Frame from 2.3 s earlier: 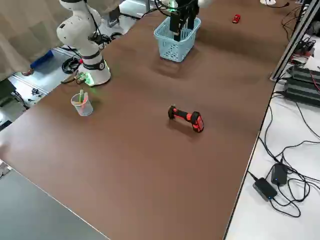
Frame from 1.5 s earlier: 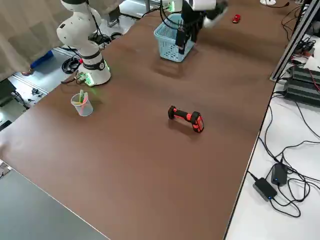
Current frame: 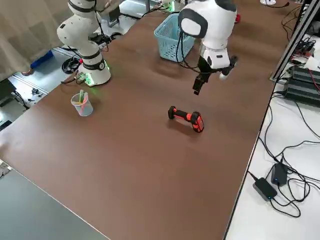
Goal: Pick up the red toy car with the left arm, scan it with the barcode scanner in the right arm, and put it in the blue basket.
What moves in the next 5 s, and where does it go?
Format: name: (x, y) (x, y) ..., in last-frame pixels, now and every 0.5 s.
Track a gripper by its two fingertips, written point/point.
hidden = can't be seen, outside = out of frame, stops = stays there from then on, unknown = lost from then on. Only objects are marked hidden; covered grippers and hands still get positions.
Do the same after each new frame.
red and black barcode scanner: (186, 119) (186, 119) (186, 119) (186, 119) (186, 119) (186, 119) (187, 118) (187, 118) (187, 117) (188, 116) (196, 88)
red toy car: (237, 19) (237, 19) (237, 19) (236, 18) (236, 18) (236, 18) (239, 16) (242, 14) (241, 12) (238, 8) (230, 13)
robot's left gripper: outside (244, 3)/outside (243, 10)/(233, 6) (242, 15)/(233, 11) (240, 18)/(231, 15) (239, 18)/(235, 17) (247, 13)/(242, 12) (247, 14)/(242, 13) (247, 13)/(241, 12) (242, 9)/(236, 8) (234, 13)/(227, 12)
robot's right gripper: (197, 93)/(205, 82) (197, 111)/(203, 98) (191, 119)/(196, 107) (186, 119)/(191, 106) (183, 121)/(187, 109) (182, 120)/(187, 108) (182, 119)/(186, 109) (183, 118)/(185, 112) (183, 117)/(185, 113) (184, 115)/(186, 110) (192, 86)/(195, 81)

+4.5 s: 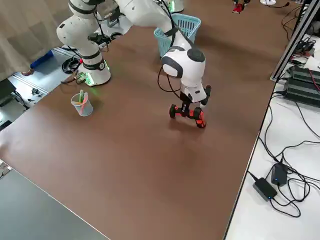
red and black barcode scanner: (188, 116) (196, 88) (203, 61) hidden hidden hidden hidden (205, 41) (198, 50) (195, 69) (197, 96)
red toy car: (238, 8) (230, 13) (228, 16) hidden hidden hidden hidden hidden hidden hidden hidden
robot's left gripper: (242, 9)/(236, 8) (234, 13)/(227, 12) (231, 18)/(225, 16) (230, 18)/(224, 17) (229, 18)/(223, 17) (228, 18)/(222, 17) (228, 18)/(222, 17) (228, 18)/(222, 17) (218, 16)/(212, 14) (199, 14)/(193, 12) (184, 19)/(179, 18)
robot's right gripper: (184, 115)/(186, 110) (192, 86)/(195, 81) (199, 58)/(202, 53) (199, 39)/(202, 33) (200, 28)/(202, 21) (201, 22)/(202, 15) (202, 23)/(203, 17) (202, 38)/(204, 32) (197, 55)/(200, 49) (189, 65)/(192, 61) (194, 97)/(197, 92)

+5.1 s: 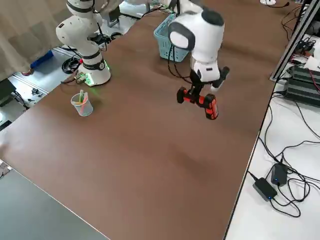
red and black barcode scanner: (198, 102) (196, 111) (193, 121) (193, 124) stops
robot's left gripper: (183, 21)/(177, 19) (183, 30)/(178, 28) (181, 38)/(176, 36) (180, 42)/(175, 40) (180, 45)/(175, 43) (178, 46)/(174, 44) (179, 47)/(174, 44) (179, 47)/(175, 44) (182, 39)/(177, 36) (192, 19)/(183, 15) (221, 1)/outside
robot's right gripper: (193, 102)/(196, 97) (190, 114)/(193, 109) (189, 121)/(192, 117) (189, 122)/(192, 117) (189, 122)/(192, 118) (188, 124)/(193, 117) (192, 114)/(199, 104) (193, 93)/(202, 81) (185, 67)/(195, 55) (182, 41)/(192, 30) (169, 26)/(180, 15)

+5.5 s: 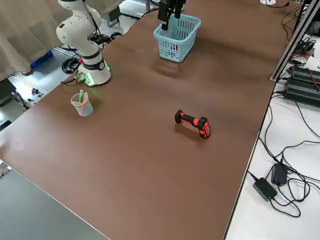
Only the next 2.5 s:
robot's right gripper: (166, 30)/(177, 19) (169, 38)/(179, 27) (173, 42)/(183, 31) stops

